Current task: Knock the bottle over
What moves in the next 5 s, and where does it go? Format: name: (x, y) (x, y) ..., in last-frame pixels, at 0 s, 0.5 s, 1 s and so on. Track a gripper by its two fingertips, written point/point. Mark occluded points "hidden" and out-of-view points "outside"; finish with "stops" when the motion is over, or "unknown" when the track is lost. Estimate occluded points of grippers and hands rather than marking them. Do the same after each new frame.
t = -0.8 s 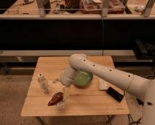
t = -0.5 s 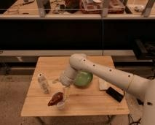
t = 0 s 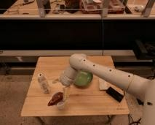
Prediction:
robot's right gripper: (63, 98)/(53, 83) (63, 98)/(53, 83) (63, 98)/(53, 83) (63, 90)/(56, 79) (57, 72)/(55, 69) (48, 68)/(46, 65) (39, 67)/(37, 65) (33, 71)/(30, 70) (31, 74)/(28, 73) (32, 78)/(29, 77) (30, 82)/(27, 82)

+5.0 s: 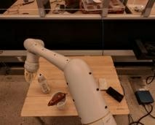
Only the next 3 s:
clear plastic bottle: (44, 84) (44, 84) (44, 84) (44, 84) (44, 84) (44, 84) (47, 85)
robot's right gripper: (30, 82)/(27, 82) (31, 84)/(28, 84) (31, 84)/(28, 84) (34, 85)/(24, 83) (29, 83)/(26, 82) (30, 85)/(29, 85) (35, 86)/(34, 85)

